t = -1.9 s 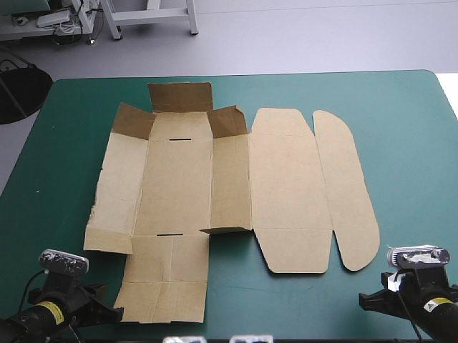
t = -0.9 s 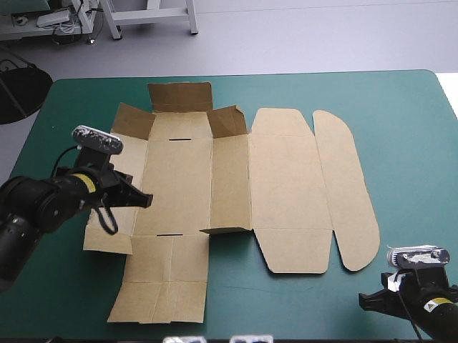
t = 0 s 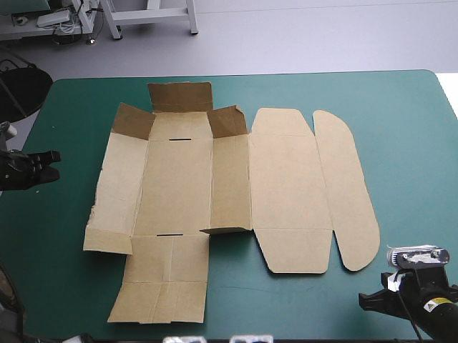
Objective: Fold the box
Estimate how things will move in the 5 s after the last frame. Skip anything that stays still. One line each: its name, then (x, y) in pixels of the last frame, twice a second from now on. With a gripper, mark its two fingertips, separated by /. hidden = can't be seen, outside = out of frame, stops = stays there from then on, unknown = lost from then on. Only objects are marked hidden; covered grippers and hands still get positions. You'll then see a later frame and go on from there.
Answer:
brown cardboard box: (228, 198) (228, 198) (228, 198) (228, 198) (229, 198) (233, 197) (245, 193) (247, 213) (252, 219) (257, 225) (260, 229)
left gripper: (57, 173)/(56, 177) (79, 179)/(74, 184) (101, 186)/(93, 191) (123, 192)/(112, 198) (128, 197)/(122, 202) (137, 198)/(134, 201) (148, 169)/(144, 170) (176, 149)/(173, 147) (192, 148)/(191, 145) (209, 148)/(209, 145) (220, 148)/(221, 145)
right gripper: (382, 275)/(386, 274) (382, 275)/(386, 274) (382, 275)/(386, 274) (382, 275)/(386, 274) (382, 275)/(386, 274) (382, 275)/(386, 274) (382, 275)/(386, 274) (381, 275)/(386, 274) (384, 269)/(388, 267) (386, 262)/(390, 260) (383, 243)/(387, 241)

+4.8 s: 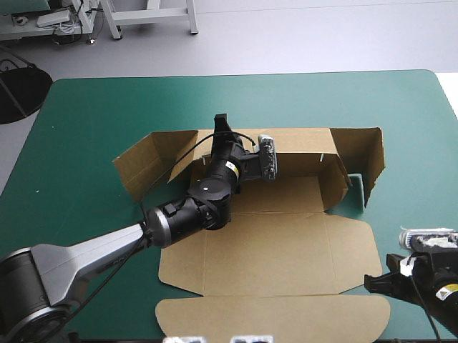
right gripper: (387, 257)/(391, 255) (373, 213)/(377, 212) (359, 168)/(362, 169) (345, 124)/(347, 127) (348, 141)/(350, 143) (341, 151)/(343, 153) (345, 172)/(346, 175) (342, 179)/(343, 183) (329, 181)/(331, 185) (319, 172)/(326, 177) (320, 162)/(331, 166)

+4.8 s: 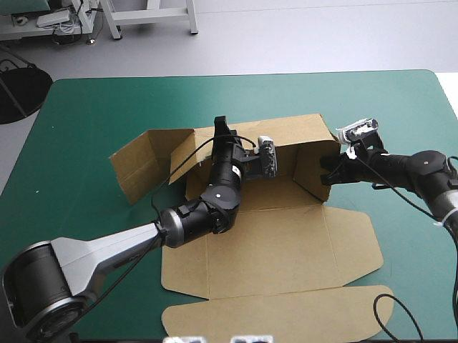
brown cardboard box: (256, 224) (256, 224) (257, 225) (260, 227) (260, 227) (260, 227) (260, 226) (256, 226) (250, 226) (245, 226) (243, 226)
left gripper: (222, 146)/(223, 142) (223, 149)/(223, 138) (232, 160)/(232, 126) (252, 171)/(254, 134) (277, 193)/(279, 161) (264, 168)/(248, 139) (181, 107)/(160, 94) (140, 108)/(124, 102) (115, 129)/(106, 127) (91, 149)/(88, 152) (85, 154)/(84, 158)
right gripper: (320, 161)/(332, 166) (321, 163)/(329, 166) (321, 163)/(328, 166) (321, 164)/(328, 166) (321, 164)/(328, 166) (322, 164)/(328, 166) (324, 164)/(330, 167) (318, 163)/(324, 165) (311, 161)/(317, 162) (303, 158)/(310, 159) (301, 130)/(317, 128)

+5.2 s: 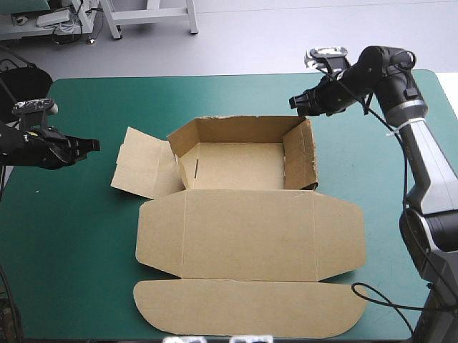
brown cardboard box: (243, 226) (243, 226) (243, 226) (241, 226) (240, 218) (232, 177) (216, 162) (212, 166) (215, 171) (215, 176) (215, 181)
left gripper: (85, 154)/(84, 158) (87, 156)/(85, 160) (87, 157)/(85, 161) (87, 158)/(86, 161) (62, 152)/(60, 156) (61, 132)/(61, 135) (60, 124)/(60, 128) (70, 121)/(70, 125) (92, 117)/(92, 121) (113, 115)/(113, 119) (135, 113)/(135, 117)
right gripper: (301, 115)/(322, 113) (320, 103)/(342, 104) (304, 144)/(322, 144) (299, 159)/(306, 159) (294, 144)/(301, 144) (318, 102)/(324, 104) (319, 86)/(325, 90) (313, 89)/(318, 92) (305, 91)/(310, 94) (291, 92)/(297, 95) (277, 93)/(283, 96)

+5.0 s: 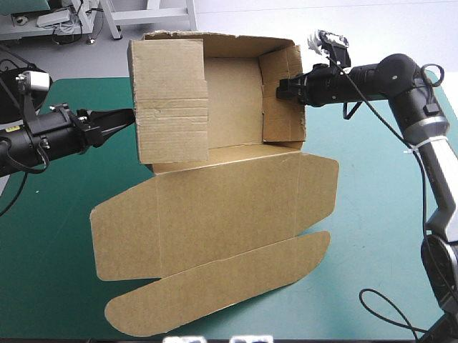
brown cardboard box: (215, 182) (201, 191) (188, 200) (179, 207) (191, 217) (213, 232) (220, 245) (223, 250) stops
left gripper: (136, 113)/(136, 117) (128, 124)/(125, 130) (121, 135)/(113, 143) (113, 145)/(101, 152) (120, 154)/(109, 157) (145, 167)/(139, 168) (160, 178)/(155, 178) (169, 185)/(162, 185) (175, 189)/(160, 186) (162, 159)/(142, 156) (125, 131)/(109, 131)
right gripper: (277, 93)/(283, 96) (263, 103)/(269, 106) (250, 113)/(256, 115) (244, 125)/(250, 126) (261, 139)/(266, 140) (278, 155)/(283, 155) (280, 173)/(285, 172) (282, 181)/(287, 180) (281, 182)/(294, 179) (283, 158)/(303, 155) (287, 129)/(309, 127)

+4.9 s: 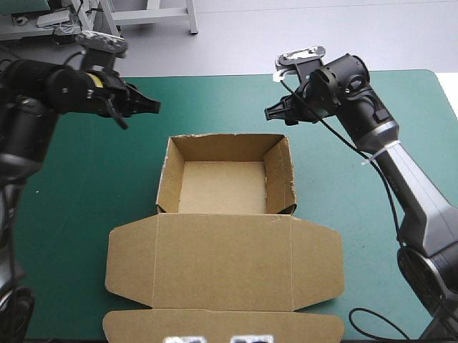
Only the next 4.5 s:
brown cardboard box: (225, 249) (225, 249) (225, 250) (253, 240) (332, 215) (386, 203) (387, 209) (388, 213) stops
left gripper: (137, 114)/(118, 113) (71, 208)/(67, 210) (51, 275)/(56, 279) (85, 293)/(90, 296) (88, 295)/(94, 298) (89, 294)/(95, 297) (89, 294)/(95, 297) (86, 291)/(92, 294) (85, 286)/(90, 288) (88, 284)/(94, 286)
right gripper: (288, 124)/(309, 121) (285, 153)/(308, 151) (284, 174)/(301, 172) (313, 167)/(318, 166) (357, 146)/(363, 146) outside outside outside outside (401, 209)/(406, 208)

